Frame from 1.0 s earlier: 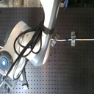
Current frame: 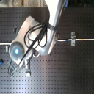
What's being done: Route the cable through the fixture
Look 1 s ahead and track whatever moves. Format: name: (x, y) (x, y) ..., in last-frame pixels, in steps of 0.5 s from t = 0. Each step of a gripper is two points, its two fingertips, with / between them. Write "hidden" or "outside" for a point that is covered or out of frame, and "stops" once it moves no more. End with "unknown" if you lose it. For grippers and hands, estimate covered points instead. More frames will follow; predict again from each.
robot gripper: (27, 48)/(28, 45) (25, 41)/(26, 39) (24, 41)/(24, 38)

